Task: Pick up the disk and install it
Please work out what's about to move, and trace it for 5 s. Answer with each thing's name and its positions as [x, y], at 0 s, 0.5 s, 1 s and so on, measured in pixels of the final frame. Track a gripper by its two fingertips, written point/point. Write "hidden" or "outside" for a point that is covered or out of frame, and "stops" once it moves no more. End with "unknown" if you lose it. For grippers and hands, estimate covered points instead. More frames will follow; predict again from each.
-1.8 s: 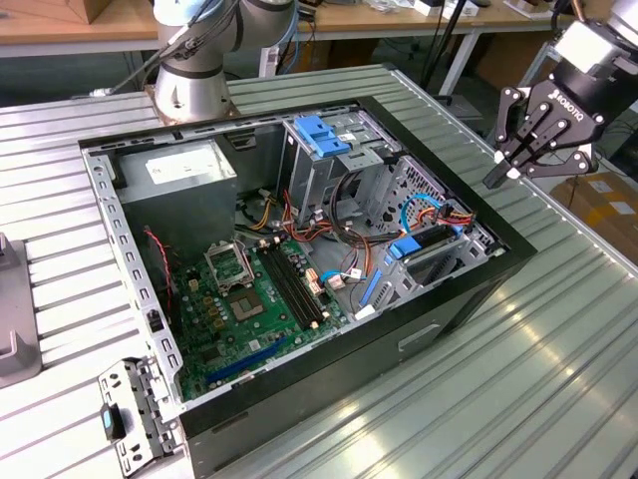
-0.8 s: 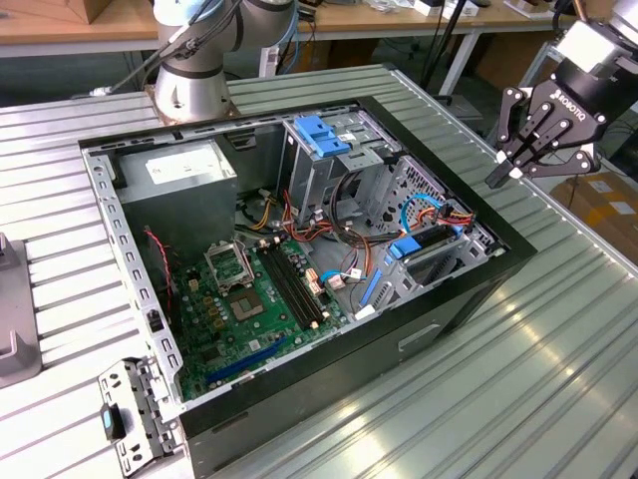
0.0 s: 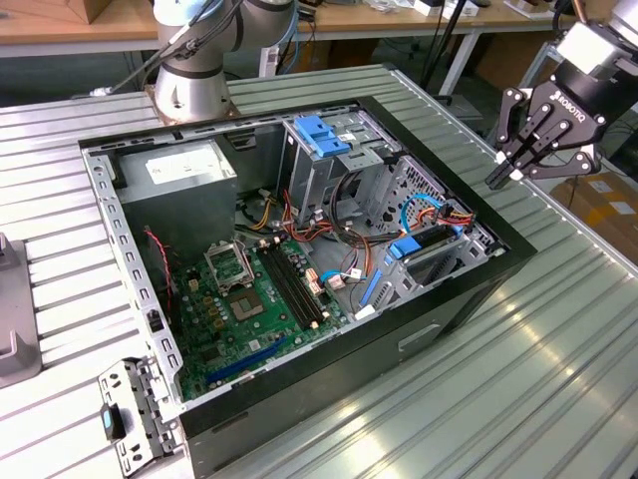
gripper: [493, 181]/[495, 183] [489, 174]/[506, 195] [491, 189]/[509, 210] [481, 198]/[498, 219] [482, 197]/[500, 218] [488, 196]/[505, 217] [494, 194]/[511, 214] [496, 193]/[513, 214] [490, 196]/[507, 217] [485, 199]/[503, 219] [480, 203]/[500, 223]

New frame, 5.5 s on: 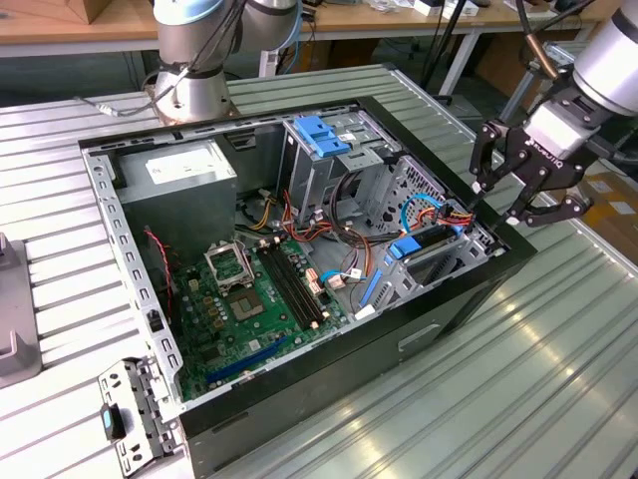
gripper: [472, 205]/[492, 224] [464, 207]/[484, 225] [463, 209]/[483, 227] [463, 209]/[483, 227] [468, 215]/[476, 222] [470, 217]/[474, 220] [470, 217]/[474, 220] [471, 215]/[475, 218] [470, 215]/[474, 219] [468, 215]/[472, 219] [460, 218]/[464, 222]

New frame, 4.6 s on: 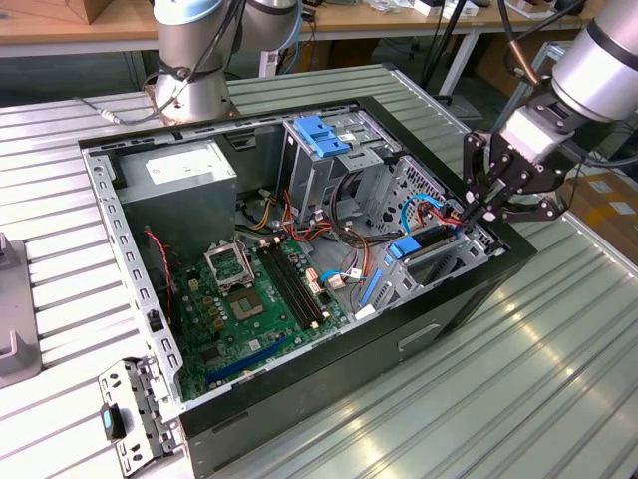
multicoloured power cable bundle: [439, 215] [434, 214] [429, 214] [424, 214] [419, 214] [411, 214] [403, 214] [395, 214] [396, 213] [399, 212] [402, 211]
blue SATA cable: [418, 207] [416, 206] [414, 206] [412, 205] [411, 205] [407, 204] [404, 204] [400, 204] [401, 202] stops
gripper: [468, 216]/[472, 219] [458, 219]/[462, 223] [456, 222]/[460, 226] [451, 219]/[455, 223] [443, 216]/[447, 220] [434, 215]/[438, 219] [422, 216]/[425, 220] [413, 217]/[417, 221] [410, 219]/[413, 223] [416, 215]/[419, 219] [424, 212]/[427, 216]

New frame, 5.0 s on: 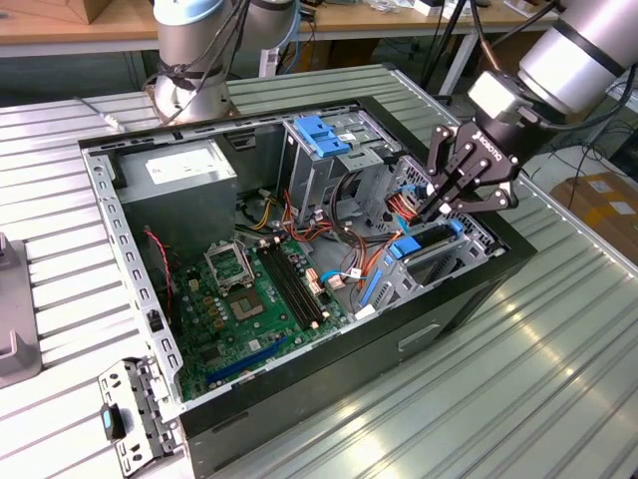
multicoloured power cable bundle: [402, 211] [408, 209] [413, 209] [416, 210] stops
gripper: [424, 212]/[427, 216] [433, 209]/[436, 213] [440, 210]/[443, 213] [444, 212]/[447, 216] [446, 214]/[449, 218] stops

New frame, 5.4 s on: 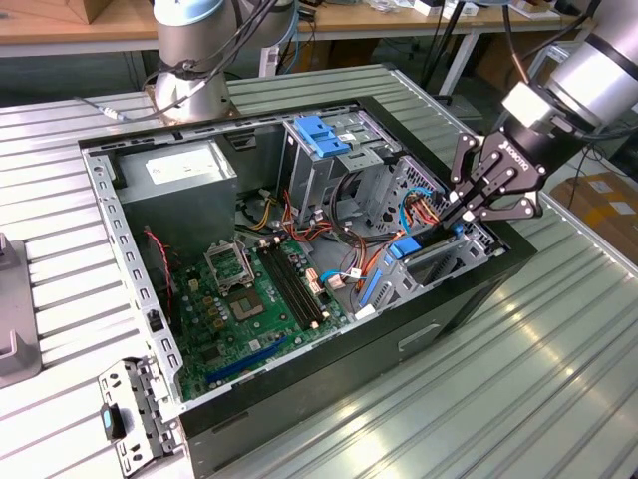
gripper: [447, 220]/[450, 224] [446, 221]/[449, 225] [446, 221]/[449, 225] [445, 221]/[449, 227] [447, 215]/[453, 224] [449, 210]/[455, 219] [447, 218]/[447, 218] [444, 222]/[444, 222] [449, 215]/[449, 215] [458, 204]/[458, 204] [459, 204]/[459, 204]

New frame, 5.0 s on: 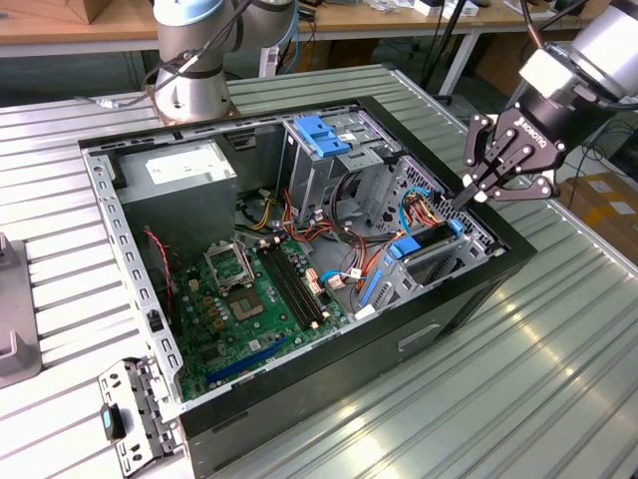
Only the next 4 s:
gripper: [459, 204]/[459, 204] [465, 203]/[466, 203] [472, 201]/[472, 201] [478, 199]/[478, 199] [479, 199]/[479, 199] [466, 204]/[466, 204] [462, 203]/[462, 203] [467, 191]/[467, 192] [467, 187]/[467, 187]

